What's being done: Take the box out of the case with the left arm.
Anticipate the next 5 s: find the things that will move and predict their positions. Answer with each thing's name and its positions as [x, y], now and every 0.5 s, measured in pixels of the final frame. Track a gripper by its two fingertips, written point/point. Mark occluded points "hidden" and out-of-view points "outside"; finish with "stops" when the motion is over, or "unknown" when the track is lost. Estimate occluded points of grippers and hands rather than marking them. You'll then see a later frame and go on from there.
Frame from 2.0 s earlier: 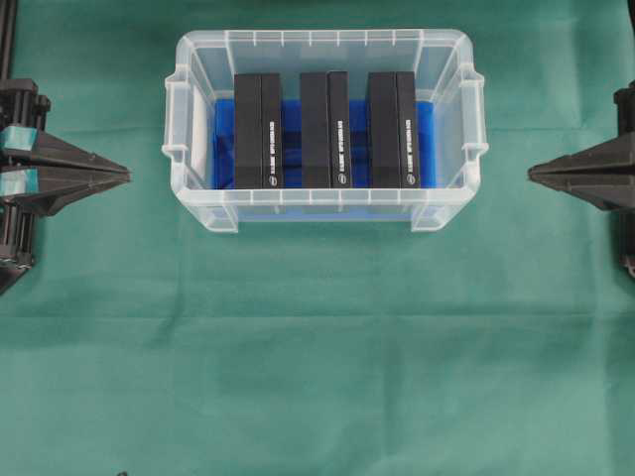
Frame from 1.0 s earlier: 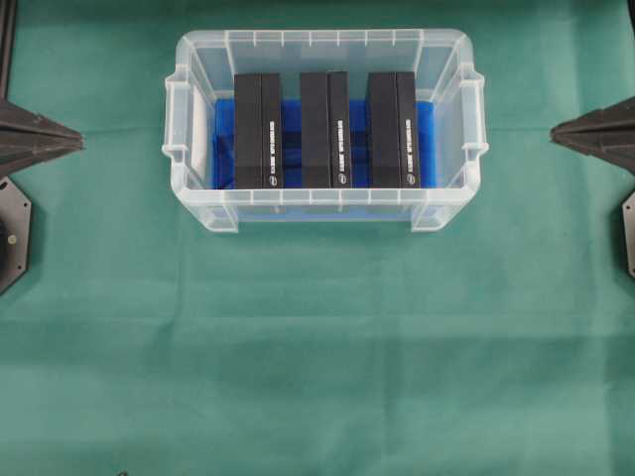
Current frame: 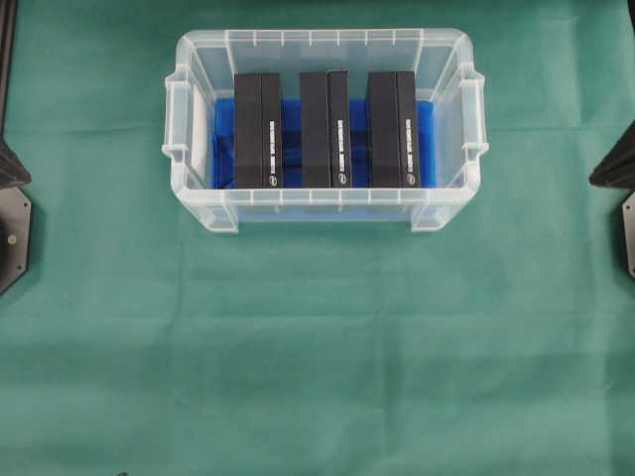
robot's left gripper: [20, 170]/[20, 171] [19, 171]/[19, 172] [19, 170]/[20, 171] [16, 144]/[17, 144] [10, 79]/[11, 79] [17, 78]/[18, 78] [11, 91]/[14, 92] outside/[53, 96] outside/[61, 101] [58, 84]/[137, 92] [163, 77]/[244, 83]

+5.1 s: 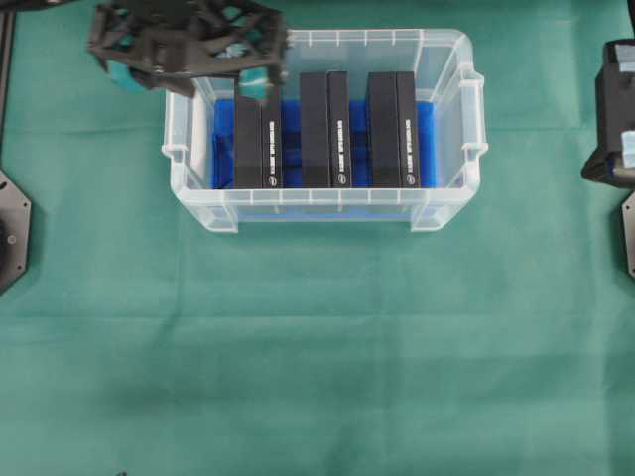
robot's left gripper: [188, 76]/[270, 82] [276, 73]/[357, 79] [291, 75]/[372, 81] [291, 75]/[371, 81] [292, 78]/[372, 84] [291, 93]/[369, 100] [298, 110]/[371, 117] [293, 120]/[363, 126] [297, 128]/[365, 133] [298, 133]/[362, 135] [310, 134]/[351, 133]

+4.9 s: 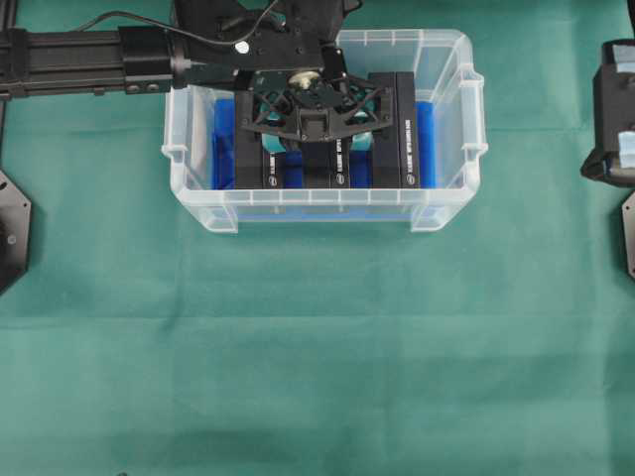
black camera box: [324, 138] [324, 135] [326, 120] [328, 100] [328, 95] [327, 90] [326, 87] [326, 88] [329, 109] [334, 179] [331, 264]
robot's left gripper: [310, 134]/[351, 133] [311, 134]/[352, 134] [303, 114]/[348, 114] [305, 73]/[356, 71] [304, 66]/[355, 63] [303, 67]/[355, 64] [303, 67]/[355, 65] [303, 66]/[355, 64] [304, 80]/[357, 77] [313, 161]/[367, 158] [307, 260]/[363, 257]
robot's right gripper: [593, 178]/[593, 172] [593, 176]/[593, 171] [592, 172]/[593, 166] [592, 167]/[593, 161] stops

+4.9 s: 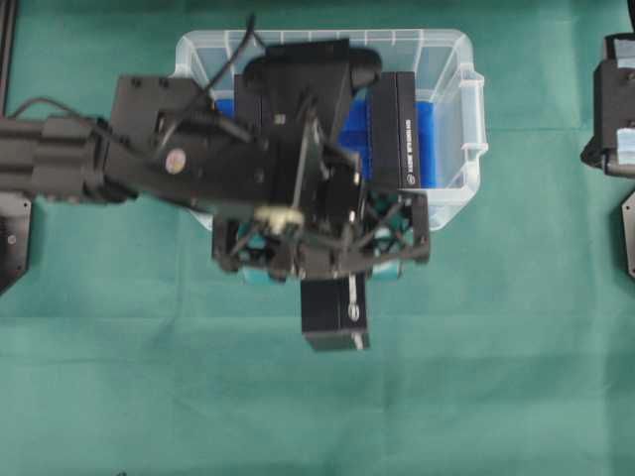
black camera box: [332, 259] [324, 301] [324, 297] [307, 303] [302, 314] [300, 320] [301, 322] stops
robot's left gripper: [308, 252]/[364, 250] [301, 295]/[357, 292] [300, 292]/[357, 288] [289, 296]/[339, 295] [282, 314]/[325, 312] [284, 317]/[326, 315] [275, 317]/[341, 317] [276, 315]/[346, 315] [285, 279]/[364, 283] [284, 277]/[364, 281] [205, 277]/[287, 284]

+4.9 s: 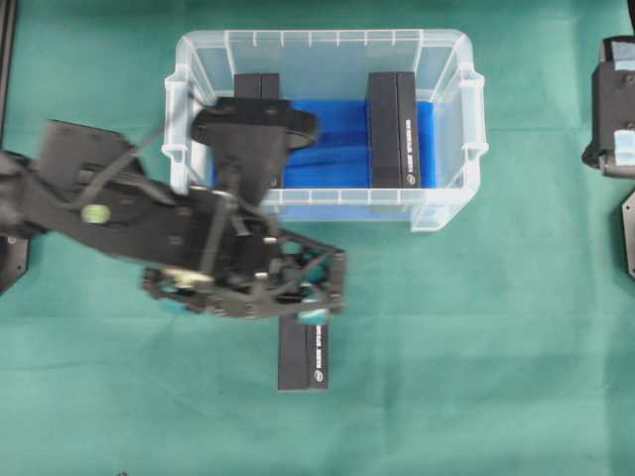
robot's left gripper: [230, 277]/[311, 284] [92, 275]/[173, 282] [45, 248]/[123, 252] [39, 143]/[116, 149] [18, 85]/[96, 89] [19, 87]/[97, 90] [23, 87]/[101, 91] [94, 89]/[171, 95] [199, 88]/[274, 96] [216, 90]/[291, 96] [213, 93]/[288, 99]

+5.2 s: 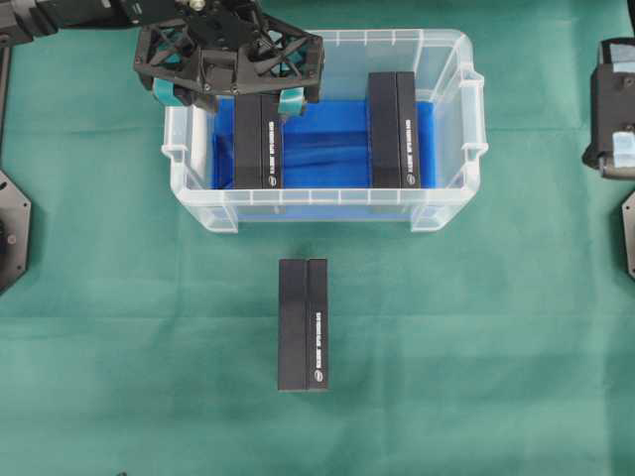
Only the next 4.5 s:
robot's left gripper: [212, 93]/[288, 99] [216, 91]/[291, 96] [219, 92]/[294, 96] [221, 95]/[294, 99] [223, 113]/[292, 116] [224, 126]/[289, 127] [230, 125]/[293, 125] [241, 126]/[282, 125] stops

